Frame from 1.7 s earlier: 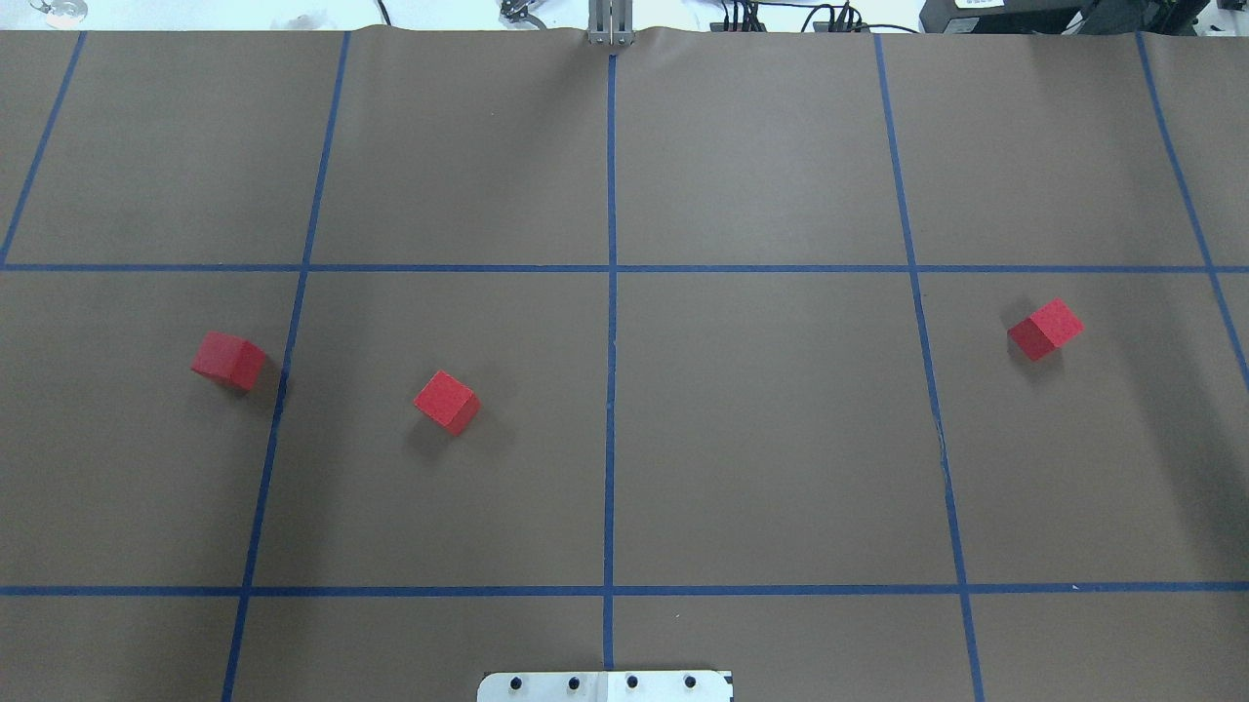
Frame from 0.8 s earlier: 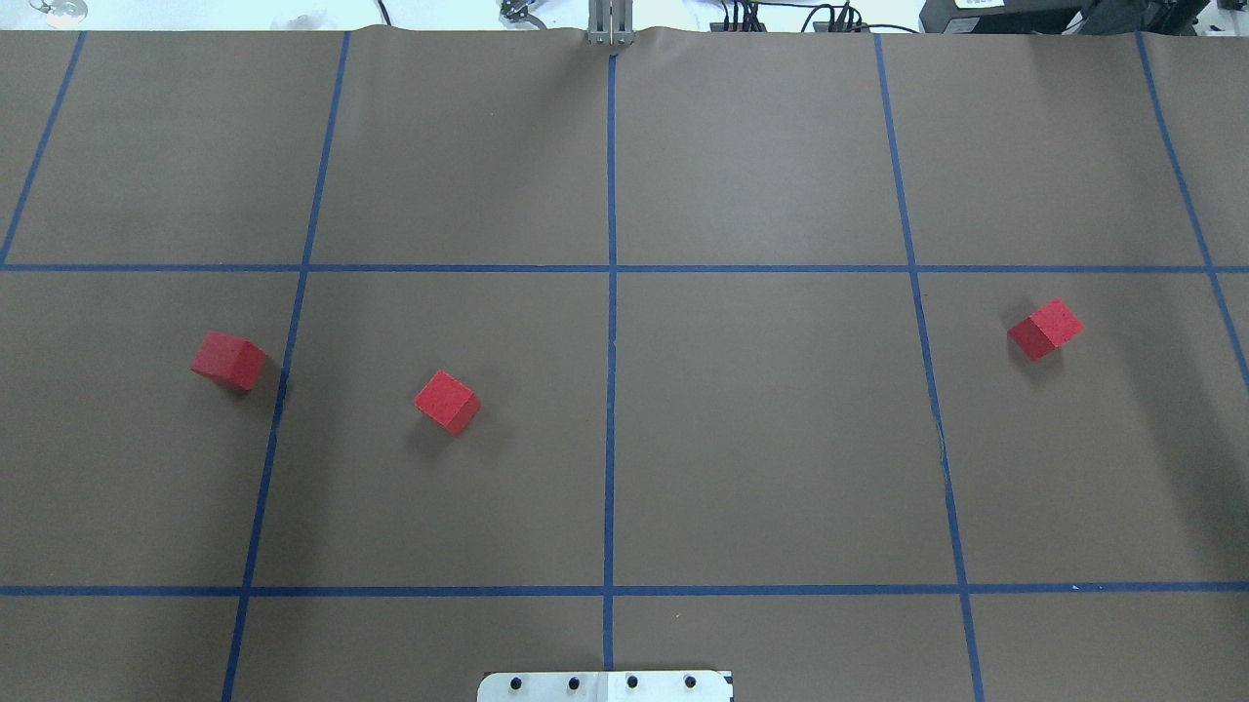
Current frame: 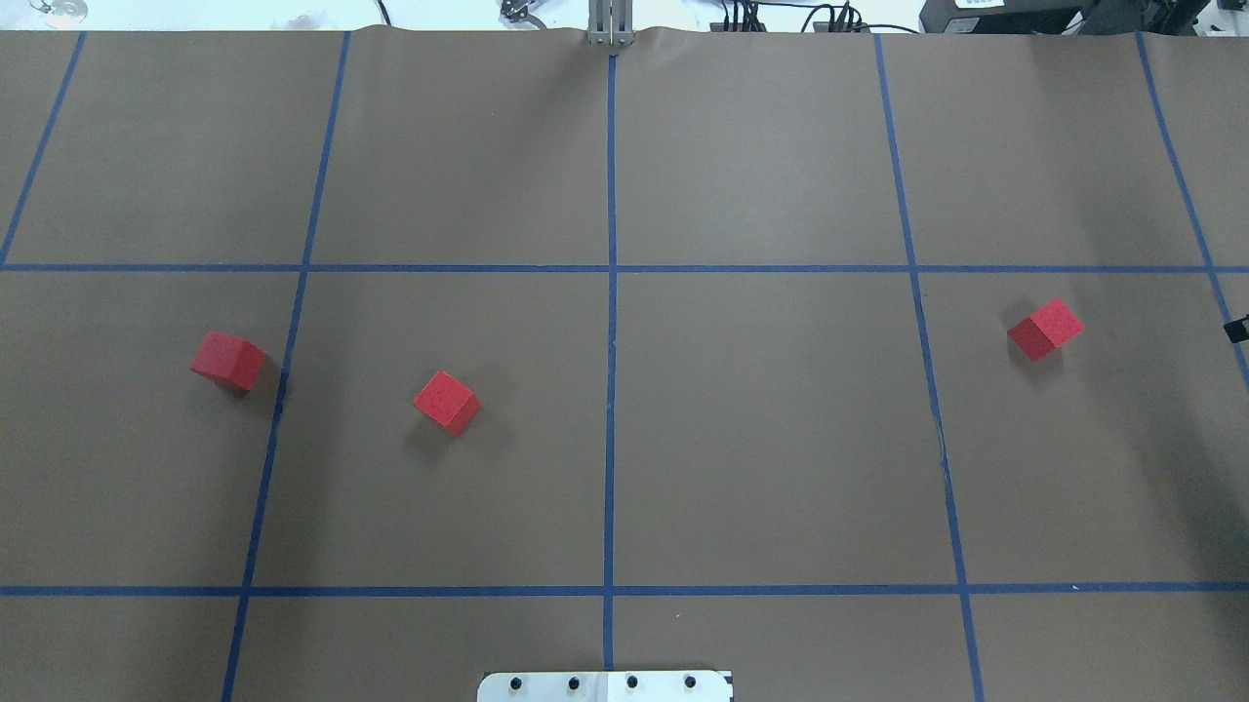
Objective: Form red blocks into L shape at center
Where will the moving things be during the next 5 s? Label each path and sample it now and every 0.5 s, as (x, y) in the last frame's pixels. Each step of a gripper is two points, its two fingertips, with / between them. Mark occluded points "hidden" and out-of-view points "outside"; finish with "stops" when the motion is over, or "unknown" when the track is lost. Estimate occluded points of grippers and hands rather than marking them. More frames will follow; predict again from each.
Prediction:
red cube: (1044, 330) (1044, 330) (1044, 330) (1045, 330) (1036, 325) (1022, 315) (878, 327) (675, 349) (619, 377) (611, 402) (611, 408)
robot's right gripper: (1237, 331)/outside (1152, 357)/(1204, 324) (1066, 338)/(1115, 302) (1016, 328)/(1064, 294) (1018, 338)/(1065, 304) (1012, 326)/(1042, 308) (871, 300)/(909, 294) (660, 332)/(702, 338) (597, 360)/(638, 368) (596, 386)/(637, 392) (595, 393)/(636, 398)

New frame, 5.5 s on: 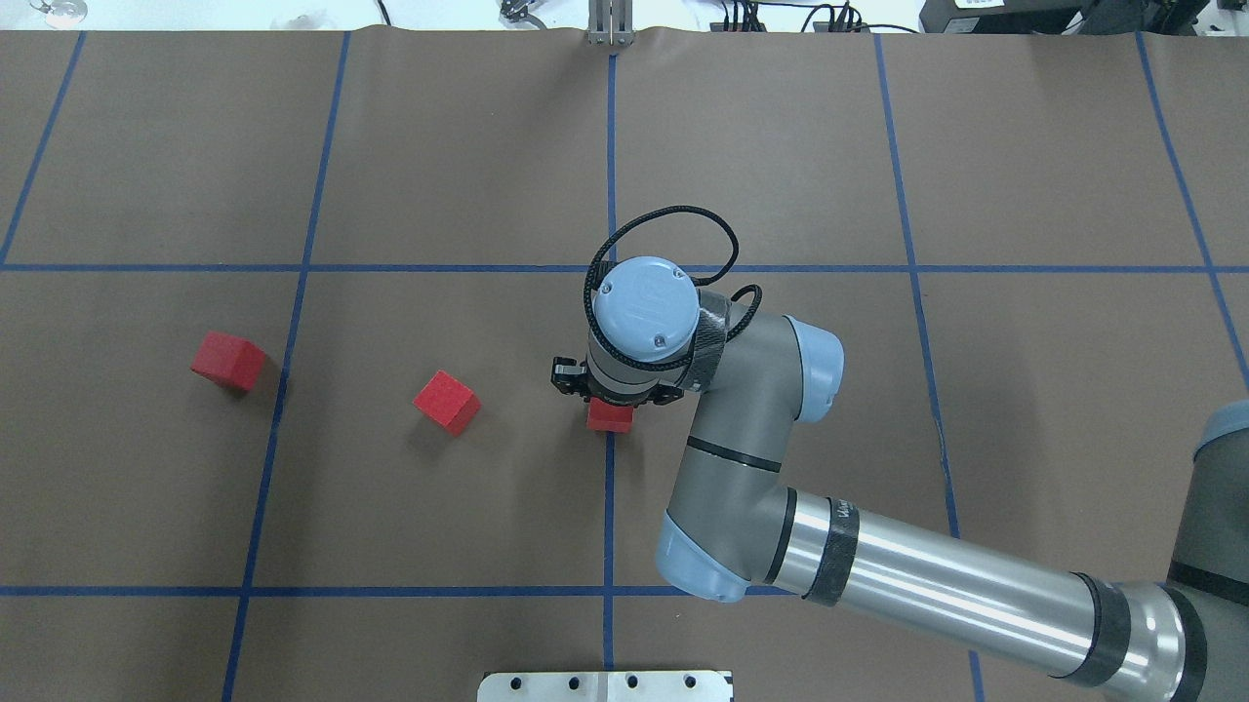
red cube: (447, 402) (447, 402) (447, 402) (447, 402) (447, 402) (447, 402) (447, 402) (446, 402) (443, 404) (444, 403) (463, 378)
robot's left gripper: outside outside outside outside (186, 301)/(249, 324) (366, 327)/(427, 361) (393, 363)/(452, 399) (408, 380)/(465, 419) (420, 382)/(476, 420) (440, 387)/(475, 411) (433, 358)/(470, 379)
robot's right gripper: (594, 395)/(635, 400) (594, 395)/(635, 400) (576, 387)/(647, 391) (659, 344)/(735, 353) (816, 329)/(892, 332) (871, 329)/(945, 327) stops

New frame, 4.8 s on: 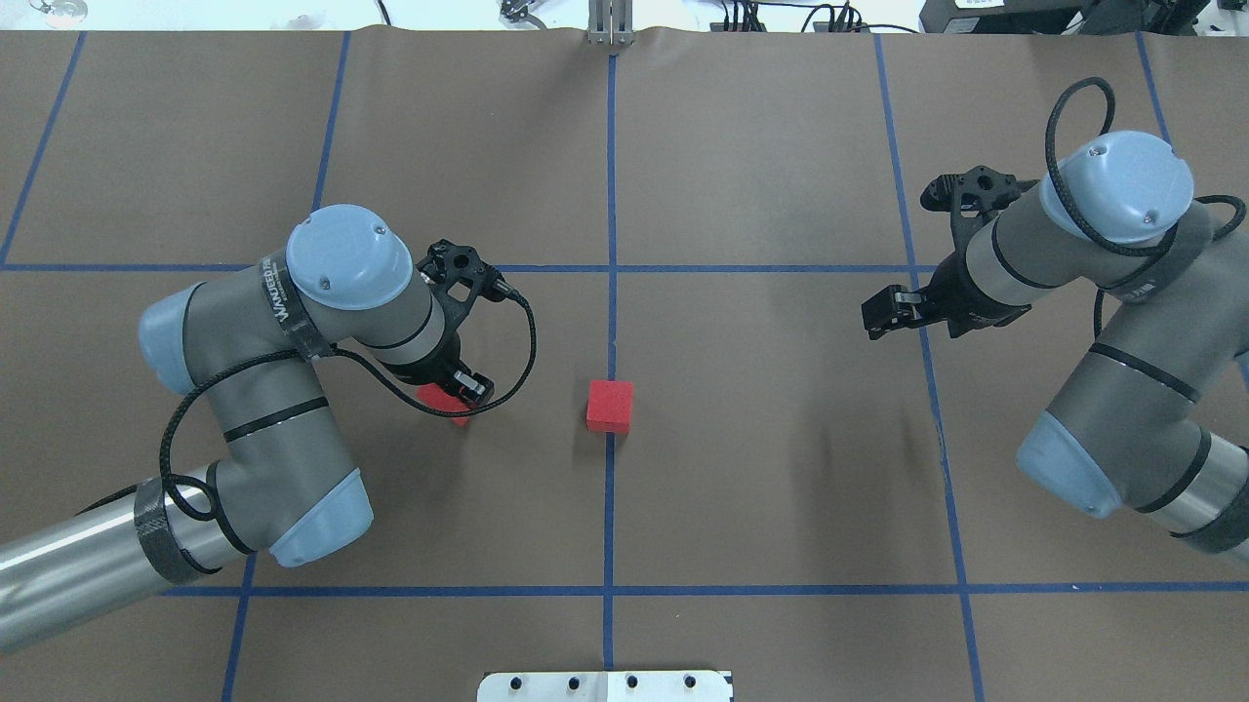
red cube: (445, 398) (482, 356) (566, 316) (600, 332) (611, 354) (618, 357) (615, 359) stops
robot's left gripper: (440, 378)/(474, 400) (462, 338)/(501, 357) (561, 300)/(602, 312) (588, 331)/(629, 340) (593, 346)/(635, 354) (600, 349)/(642, 354) (600, 351)/(641, 355) (594, 352)/(634, 358) stops

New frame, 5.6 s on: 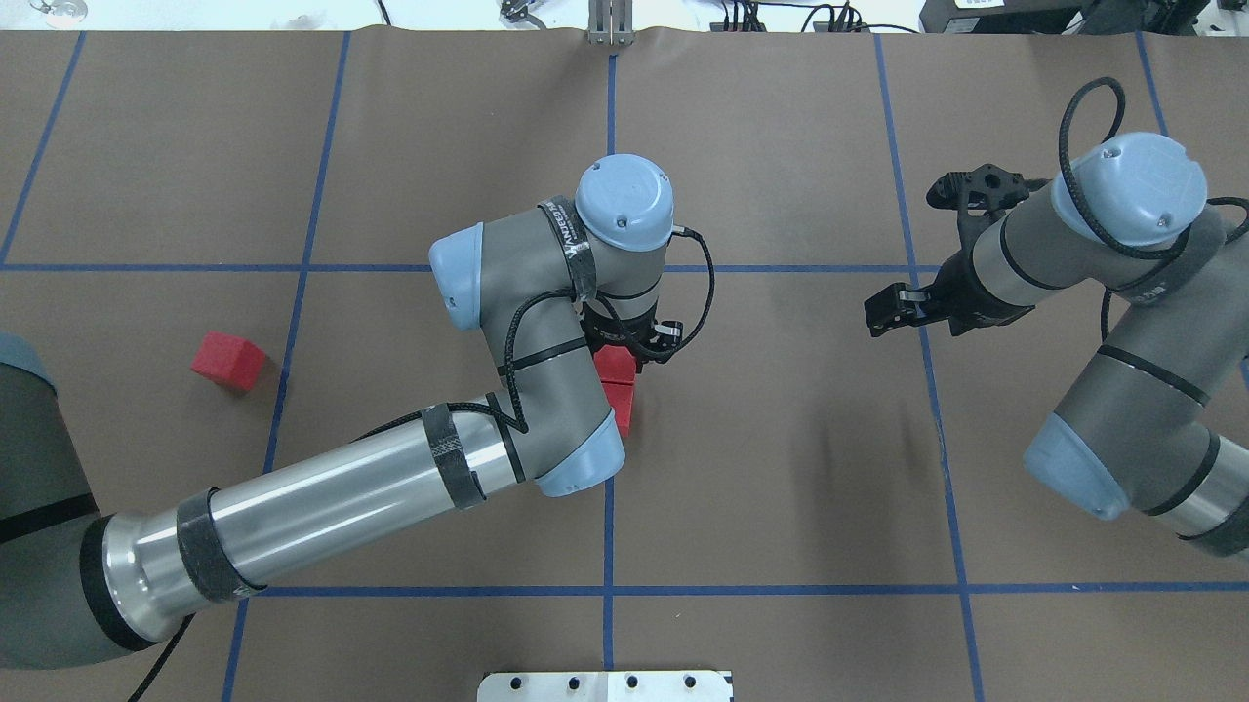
robot's left gripper: (597, 361)/(638, 367) (592, 365)/(633, 371) (584, 368)/(639, 376) (588, 358)/(661, 365) (483, 330)/(559, 335) (251, 321)/(321, 345) (177, 330)/(242, 360) (191, 329)/(255, 353) (190, 334)/(255, 356) (204, 339)/(256, 356) (222, 346)/(259, 356)

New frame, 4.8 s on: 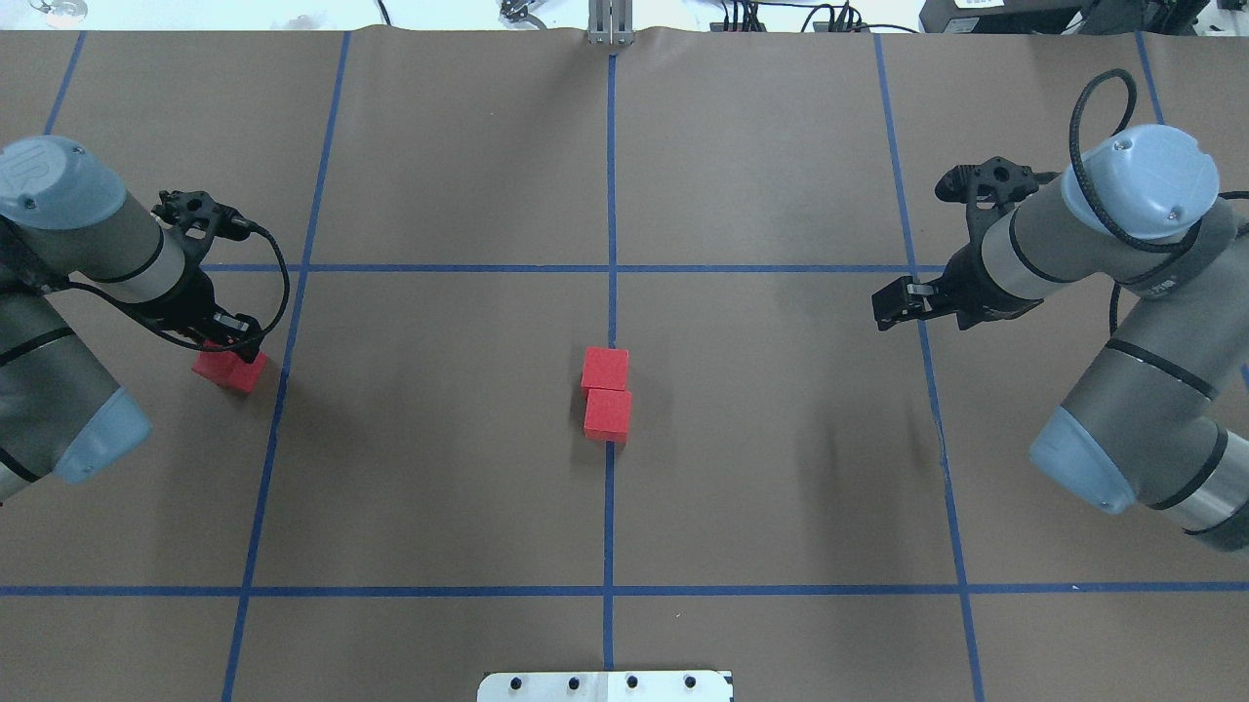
red cube: (230, 365) (267, 360) (346, 355) (433, 349) (521, 346) (556, 357) (566, 363) stops
robot's left gripper: (217, 344)/(255, 357) (197, 334)/(241, 336) (269, 326)/(311, 301) (411, 366)/(432, 328) (508, 359)/(517, 322) (544, 374)/(552, 337) (550, 380)/(558, 343) stops
robot's right gripper: (884, 323)/(958, 322) (886, 321)/(960, 319) (893, 316)/(967, 315) (908, 310)/(983, 310) stops

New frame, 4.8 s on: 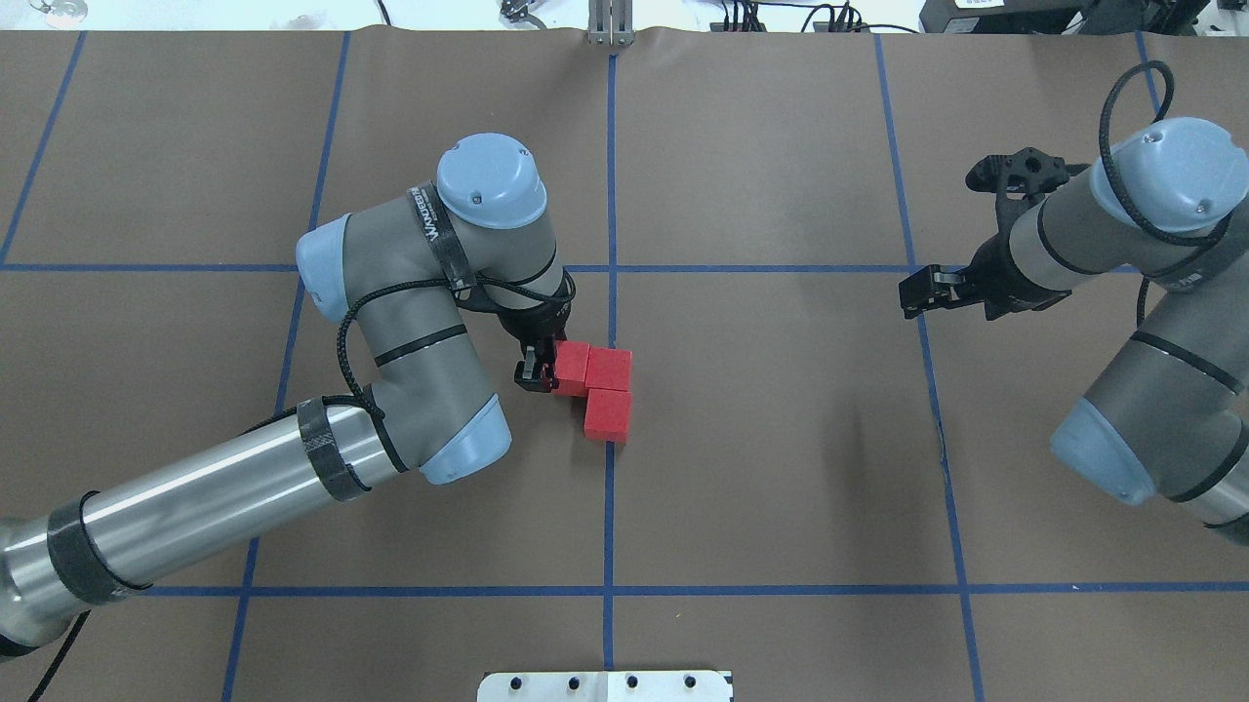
robot's left gripper: (552, 384)/(560, 347) (554, 384)/(562, 347) (554, 385)/(562, 347) (551, 396)/(565, 332) (540, 383)/(558, 317) (380, 398)/(428, 332) (94, 338)/(175, 296) outside outside outside outside
robot's right gripper: (910, 311)/(985, 312) (910, 311)/(985, 311) (910, 311)/(984, 311) (908, 310)/(983, 311) (911, 307)/(986, 307) (965, 270)/(1041, 272) (1123, 247)/(1201, 247) outside outside outside outside

